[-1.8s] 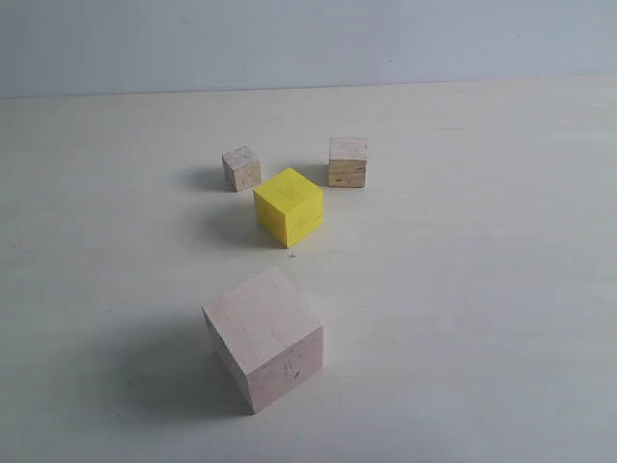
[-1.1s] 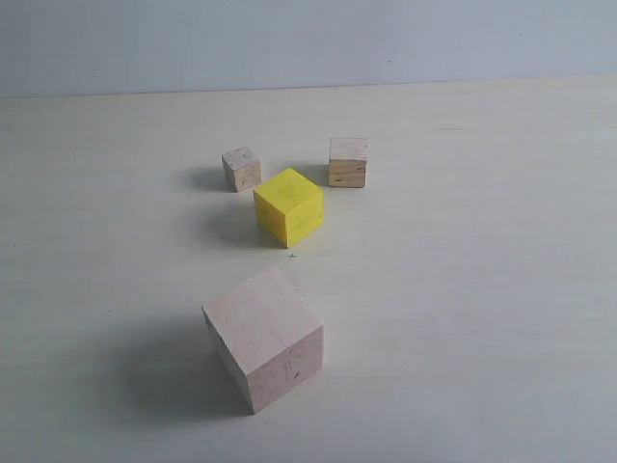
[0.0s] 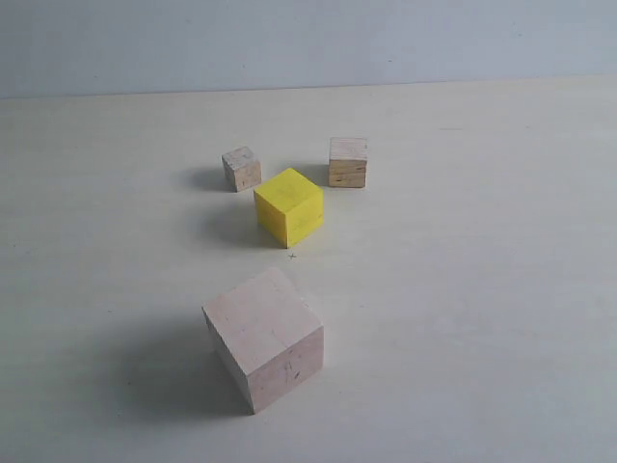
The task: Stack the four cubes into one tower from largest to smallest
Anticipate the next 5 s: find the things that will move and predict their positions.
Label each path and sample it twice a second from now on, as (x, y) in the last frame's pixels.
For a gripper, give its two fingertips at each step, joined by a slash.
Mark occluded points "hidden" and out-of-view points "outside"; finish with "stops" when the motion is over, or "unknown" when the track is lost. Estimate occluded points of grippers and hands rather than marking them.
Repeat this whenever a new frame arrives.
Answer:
large pale wooden cube: (263, 340) (263, 340) (263, 340) (263, 340) (263, 340) (263, 340) (263, 340) (263, 340) (263, 340) (279, 315) (299, 283)
robot's left gripper: outside outside outside outside outside outside (77, 345)/(77, 346) (113, 347)/(114, 348) (186, 419)/(186, 419) (256, 373)/(256, 373) (274, 299)/(275, 299)
robot's right gripper: outside outside (615, 113)/(615, 113) outside (605, 88)/(606, 88) (467, 128)/(467, 128) (453, 146)/(453, 146) (452, 147)/(453, 147) (453, 146)/(453, 146) (458, 149)/(459, 148) (457, 156)/(458, 156)

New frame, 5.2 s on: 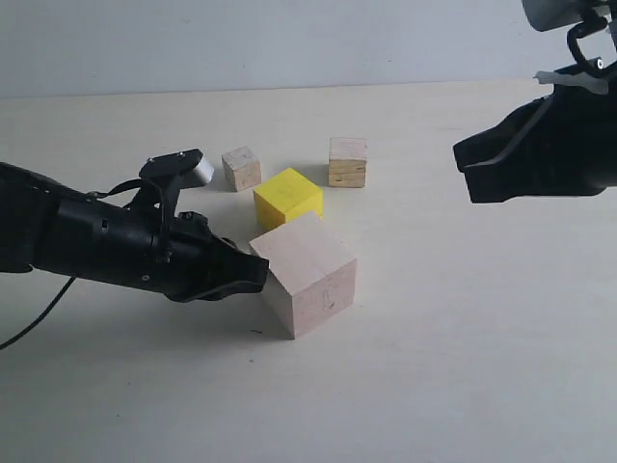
large pale wooden cube: (304, 274) (304, 274) (304, 274) (304, 274) (303, 275) (301, 276) (299, 278) (297, 279) (295, 279) (289, 273) (286, 269)
robot's left gripper: (265, 283)/(265, 283) (246, 262)/(247, 262) (235, 287)/(235, 287) (231, 287)/(232, 287) (231, 287)/(231, 287) (231, 286)/(231, 286) (237, 274)/(237, 274) (249, 278)/(250, 278) (258, 258)/(259, 258) (253, 254)/(253, 254) (254, 241)/(254, 242)
robot's right gripper: (457, 158)/(457, 158) (477, 178)/(477, 178) (424, 240)/(424, 240) (360, 233)/(360, 233) (344, 257)/(344, 257) (334, 267)/(335, 267) (355, 230)/(356, 230) (346, 270)/(347, 270) (339, 264)/(339, 264) (330, 256)/(331, 256) (330, 252)/(331, 252)

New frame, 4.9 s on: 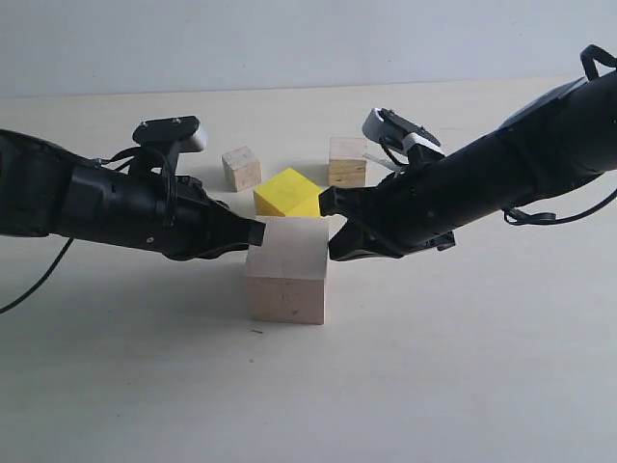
yellow cube: (288, 206) (288, 206) (288, 206) (288, 206) (288, 206) (288, 206) (289, 205) (291, 202) (296, 186) (303, 161) (304, 150)
robot's left gripper: (254, 241)/(255, 242) (238, 231)/(238, 231) (170, 187)/(171, 187) (161, 165)/(162, 165) (156, 162)/(157, 162) (158, 164)/(159, 164) stops
robot's right gripper: (331, 254)/(331, 254) (330, 246)/(331, 246) (334, 138)/(335, 138) (280, 94)/(299, 88) (250, 140)/(305, 109) (254, 194)/(304, 165) (254, 207)/(302, 177) (255, 196)/(302, 164) (255, 196)/(299, 162) (265, 214)/(300, 186) (281, 114)/(323, 81)

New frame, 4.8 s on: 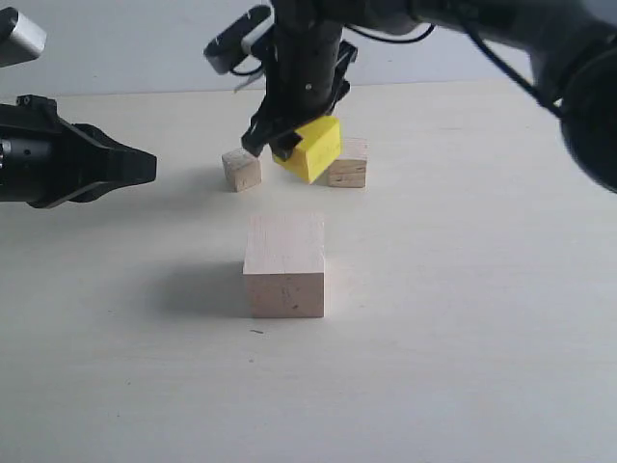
yellow cube: (307, 147) (301, 156) (296, 166) (297, 174) (314, 184) (293, 214) (291, 216) (289, 218) (288, 219) stops
robot's left gripper: (157, 167)/(158, 167) (159, 169)/(160, 169) (163, 173)/(164, 173) (169, 178)/(169, 178) (168, 177)/(168, 178) (168, 175)/(169, 176) (172, 175)/(173, 175) (181, 179)/(181, 179) (182, 180)/(182, 180) (183, 181)/(183, 181) (169, 172)/(170, 172)
robot's right gripper: (282, 158)/(315, 124) (239, 94)/(281, 60) (269, 194)/(282, 145) (271, 195)/(277, 143) (280, 176)/(347, 161) (252, 211)/(319, 206) (242, 199)/(310, 192) (250, 212)/(317, 207) (250, 210)/(316, 206) (249, 216)/(315, 213) (248, 214)/(313, 211)

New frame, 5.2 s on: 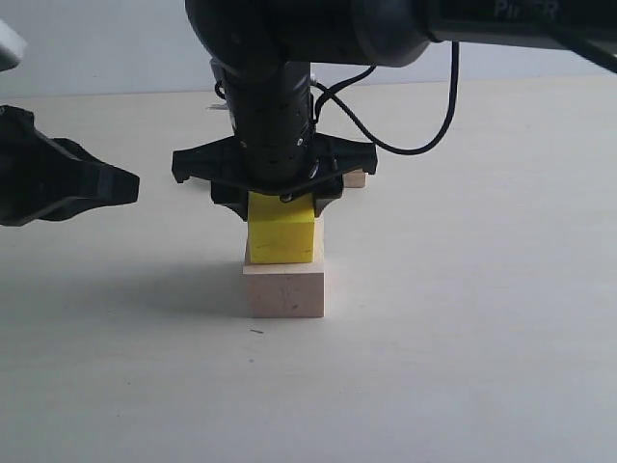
robot's left gripper: (141, 189)/(142, 189) (133, 182)/(134, 182) (133, 182)/(134, 182) (130, 176)/(130, 176) stops
robot's right gripper: (247, 215)/(312, 212) (239, 215)/(320, 212) (234, 201)/(322, 199) (234, 194)/(322, 191) (236, 200)/(322, 195) (245, 195)/(331, 189) (249, 191)/(334, 185) (252, 210)/(338, 198) (236, 218)/(324, 210) (229, 223)/(318, 217) (228, 224)/(317, 218)

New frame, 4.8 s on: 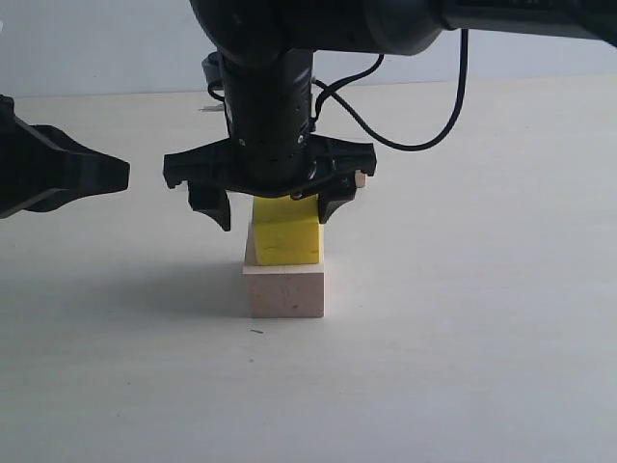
medium wooden cube: (348, 162) (348, 162) (348, 162) (348, 162) (348, 162) (348, 162) (348, 162) (349, 164) (350, 165) (316, 125) (285, 91)
robot's left gripper: (130, 176)/(130, 176) (130, 176)/(130, 176) (130, 176)/(130, 176) (130, 176)/(130, 176) (130, 176)/(131, 176) (133, 190)/(134, 191) (134, 198)/(135, 198) (131, 202)/(132, 202) stops
robot's right gripper: (228, 224)/(317, 218) (228, 224)/(317, 218) (225, 209)/(316, 205) (257, 129)/(352, 117) (351, 57)/(438, 58) (320, 99)/(390, 97) (306, 117)/(370, 114) (313, 131)/(376, 135) (321, 153)/(369, 155) (343, 125)/(389, 125) (232, 93)/(293, 92)

